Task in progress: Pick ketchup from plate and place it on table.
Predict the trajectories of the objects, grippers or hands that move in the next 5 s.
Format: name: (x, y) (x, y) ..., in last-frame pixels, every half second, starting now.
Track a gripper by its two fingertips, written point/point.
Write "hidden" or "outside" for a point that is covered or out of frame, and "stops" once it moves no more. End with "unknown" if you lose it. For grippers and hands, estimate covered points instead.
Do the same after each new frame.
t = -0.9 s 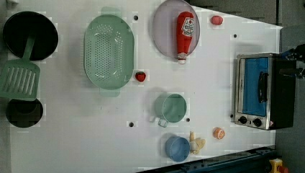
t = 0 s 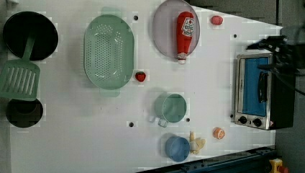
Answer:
red ketchup bottle: (184, 35) (184, 35) (184, 35) (183, 34) (183, 31) (184, 27) (190, 30) (222, 33) (243, 47) (215, 83) (202, 89)
black robot gripper: (247, 48)/(258, 67) (208, 42)/(221, 53) (191, 40)/(204, 47) (184, 38)/(196, 43) (179, 34)/(188, 38) (178, 33)/(185, 36) (185, 37)/(192, 40) (217, 39)/(223, 43) (236, 53)/(243, 56) (211, 85)/(218, 88) (201, 84)/(214, 90)

